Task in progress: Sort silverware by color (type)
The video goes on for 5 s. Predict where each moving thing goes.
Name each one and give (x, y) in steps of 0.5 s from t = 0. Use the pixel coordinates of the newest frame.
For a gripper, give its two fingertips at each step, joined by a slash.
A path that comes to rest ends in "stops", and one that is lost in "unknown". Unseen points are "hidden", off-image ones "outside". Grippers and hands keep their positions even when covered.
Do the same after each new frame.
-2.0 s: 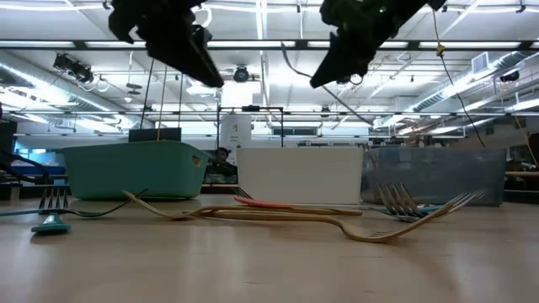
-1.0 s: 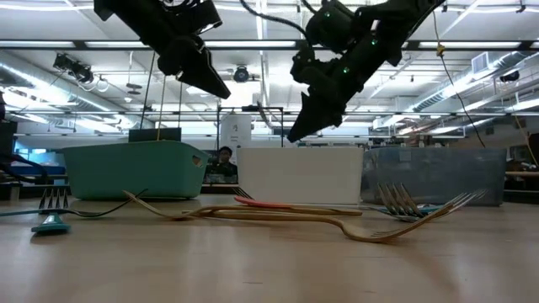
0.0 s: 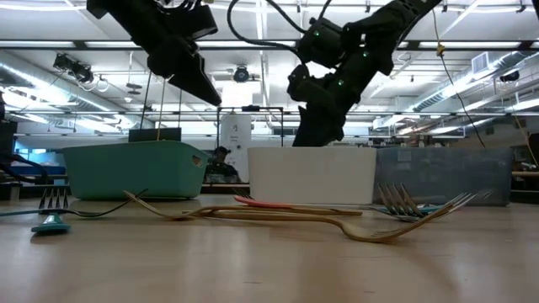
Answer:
robot's left gripper: (219, 102)/(219, 103) (189, 112)/(186, 111) (143, 120)/(137, 117) (124, 112)/(115, 108) (123, 113)/(119, 107) (107, 156)/(99, 151) (53, 178)/(39, 174) (27, 189)/(11, 186) (2, 194)/outside (30, 207)/(9, 216) (30, 222)/(10, 230)
robot's right gripper: (290, 153)/(294, 156) (282, 135)/(285, 138) (268, 109)/(272, 114) (269, 109)/(273, 114) (258, 107)/(262, 111) (265, 118)/(269, 122) (268, 122)/(272, 126) stops

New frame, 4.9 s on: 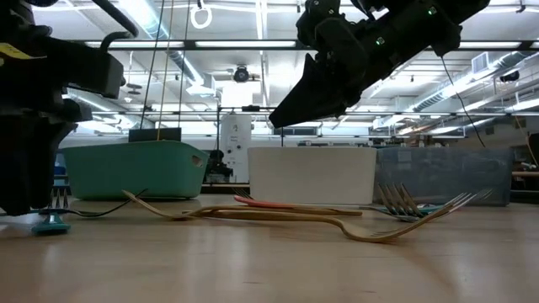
teal-handled fork: (59, 210) (59, 210) (22, 203) (96, 168) (170, 134) (244, 99) (280, 101) (301, 118) (301, 141) hidden hidden
robot's left gripper: (37, 210)/(18, 218) (27, 228)/(14, 233) (20, 210)/(18, 210) (29, 179)/(28, 179) (155, 126)/(154, 126) (243, 102)/(243, 102) (285, 90)/(285, 90) (302, 119)/(302, 119) (296, 150)/(297, 150) (293, 157)/(297, 155) (314, 135)/(313, 137)
robot's right gripper: (270, 120)/(274, 123) (270, 119)/(273, 122) (270, 118)/(273, 121) (270, 118)/(273, 121) (284, 134)/(287, 139) (309, 149)/(312, 154) (335, 138)/(337, 144) (386, 112)/(389, 117) (385, 113)/(388, 119) (383, 110)/(386, 116) (385, 107)/(389, 114)

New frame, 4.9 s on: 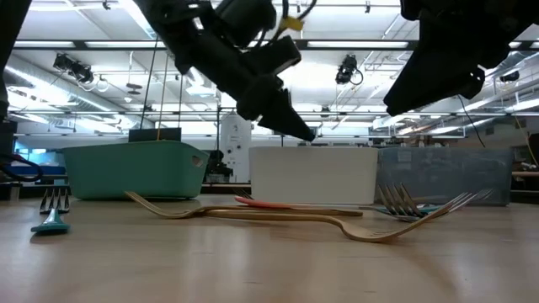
gold fork: (334, 221) (334, 221) (334, 221) (334, 221) (334, 221) (334, 221) (330, 221) (312, 220) (295, 218) (283, 176) (271, 134)
gold fork: (241, 209) (241, 209) (241, 209) (241, 209) (241, 209) (241, 209) (237, 209) (217, 209) (196, 209) (206, 207) (216, 205)
robot's left gripper: (311, 136)/(312, 138) (313, 136)/(310, 139) (300, 148)/(295, 150) (216, 160)/(203, 161) (204, 163)/(195, 161) (264, 155)/(250, 156) (304, 184)/(292, 189) (292, 229)/(281, 235) (280, 225)/(278, 226) (295, 152)/(294, 151) (277, 138)/(276, 136)
robot's right gripper: (385, 107)/(388, 114) (386, 107)/(390, 115) (379, 118)/(382, 125) (372, 132)/(375, 136) (357, 129)/(360, 133) (352, 129)/(354, 132) (373, 143)/(374, 147) (376, 137)/(377, 142) (395, 134)/(396, 140) (380, 100)/(383, 108) (379, 98)/(382, 106)

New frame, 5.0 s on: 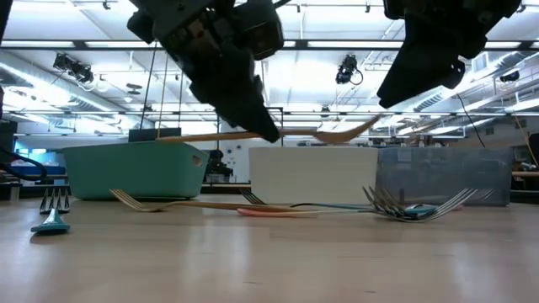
gold fork: (271, 134) (234, 112) (197, 91) (180, 107) (162, 123) (152, 133) hidden hidden hidden hidden hidden
robot's left gripper: (277, 138)/(276, 136) (243, 110)/(243, 110) (208, 96)/(207, 95) (185, 109)/(184, 110) (169, 124)/(169, 124) (159, 140)/(159, 141) (147, 162)/(147, 162) (159, 151)/(161, 154) (174, 132)/(173, 132) (181, 110)/(177, 106) (183, 75)/(174, 64)
robot's right gripper: (379, 98)/(382, 106) (373, 90)/(377, 96) (363, 82)/(366, 87) (349, 63)/(349, 69) (345, 44)/(346, 51) (342, 49)/(343, 56) (340, 47)/(342, 55) (340, 46)/(342, 54) (340, 47)/(342, 55) (339, 49)/(340, 58) (326, 91)/(326, 100)

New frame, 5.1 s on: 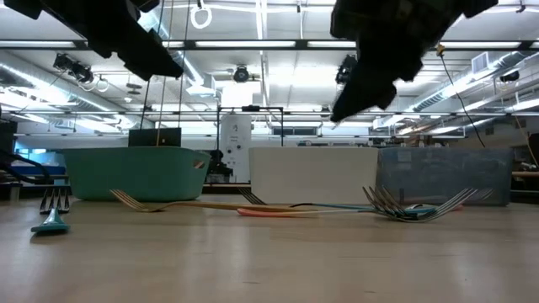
pink-handled fork: (415, 206) (415, 206) (415, 206) (413, 207) (423, 199) (457, 179) (492, 159) (489, 141) (463, 125) (436, 108) (440, 127)
robot's left gripper: (182, 74)/(172, 62) (184, 74)/(175, 63) (185, 74)/(176, 64) (183, 77)/(174, 68) (182, 79)/(172, 70) (182, 79)/(172, 70) (182, 79)/(172, 70) (181, 79)/(172, 70) (179, 83)/(169, 75) stops
robot's right gripper: (332, 110)/(331, 118) (399, 173)/(391, 175) (422, 202)/(407, 201) (423, 215)/(410, 213) (425, 206)/(423, 206) (465, 183)/(462, 184) (509, 173)/(506, 174) (488, 146)/(485, 146) (443, 130)/(441, 130) (424, 111)/(423, 110) (427, 127)/(427, 127)

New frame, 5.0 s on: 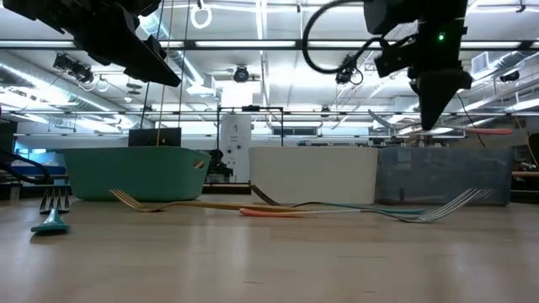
pink-handled fork: (440, 127) (433, 141) (431, 160) (438, 194) stops
robot's left gripper: (179, 83)/(169, 75) (179, 84)/(169, 75) (178, 84)/(168, 76) (178, 84)/(168, 76) (177, 84)/(168, 75) (171, 98)/(161, 89) (161, 121)/(148, 115) (152, 122)/(146, 109) (139, 94)/(126, 70) (140, 92)/(126, 69) (152, 117)/(139, 100)
robot's right gripper: (427, 127)/(427, 127) (421, 142)/(421, 141) (422, 158)/(423, 157) (423, 166)/(426, 162) (411, 157)/(415, 154) (377, 123)/(381, 121) (351, 104)/(354, 104) (337, 94)/(340, 96) (323, 64)/(322, 71) (323, 79)/(320, 88) (315, 92)/(312, 100)

